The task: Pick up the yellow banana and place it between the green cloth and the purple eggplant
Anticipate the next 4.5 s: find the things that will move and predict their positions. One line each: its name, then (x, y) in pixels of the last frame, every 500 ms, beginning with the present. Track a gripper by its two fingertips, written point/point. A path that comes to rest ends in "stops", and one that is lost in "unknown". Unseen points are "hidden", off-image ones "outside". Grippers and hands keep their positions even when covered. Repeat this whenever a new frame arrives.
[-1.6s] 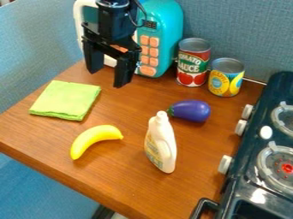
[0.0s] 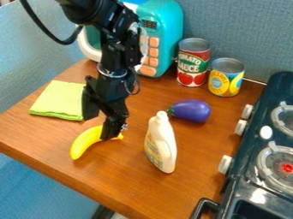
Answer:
yellow banana: (93, 138) (93, 138) (93, 138) (103, 121) (115, 101) (122, 98) (124, 96) (122, 101) stops
black robot gripper: (90, 119)/(107, 139) (82, 128)/(100, 148) (81, 135)/(95, 151) (90, 123)/(104, 133) (102, 106)/(118, 113) (110, 103)/(126, 109) (113, 101)/(128, 107) (102, 106)/(125, 116) (92, 94)/(119, 105) (66, 94)/(94, 107)

